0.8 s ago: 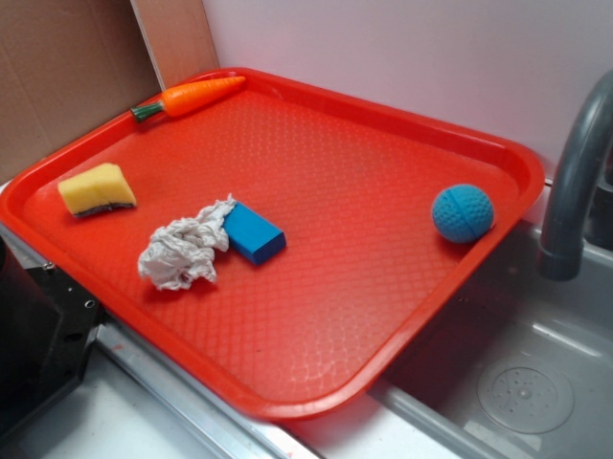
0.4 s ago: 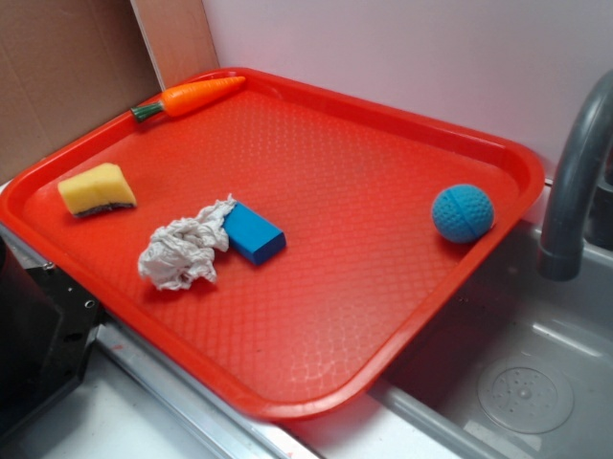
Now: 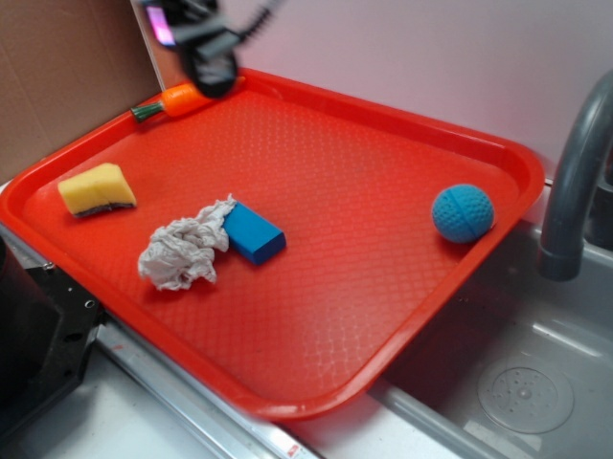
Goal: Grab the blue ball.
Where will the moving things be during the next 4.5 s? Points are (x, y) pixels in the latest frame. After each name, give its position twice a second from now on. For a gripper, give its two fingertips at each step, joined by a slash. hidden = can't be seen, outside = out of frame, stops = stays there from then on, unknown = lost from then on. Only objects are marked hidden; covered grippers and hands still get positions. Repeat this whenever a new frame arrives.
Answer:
blue dimpled ball: (463, 213) (463, 213) (463, 213) (463, 213) (463, 213) (463, 217) (463, 221) (390, 164) (267, 69) (166, 21)
robot's right gripper: (203, 56)/(236, 90) (257, 73)/(283, 115) (356, 93)/(355, 142) (454, 133)/(406, 180) (477, 168)/(413, 215) (498, 193)/(447, 237) (501, 223)/(463, 254) (473, 209)/(446, 233) (266, 41)/(259, 64) (163, 35)/(177, 50)

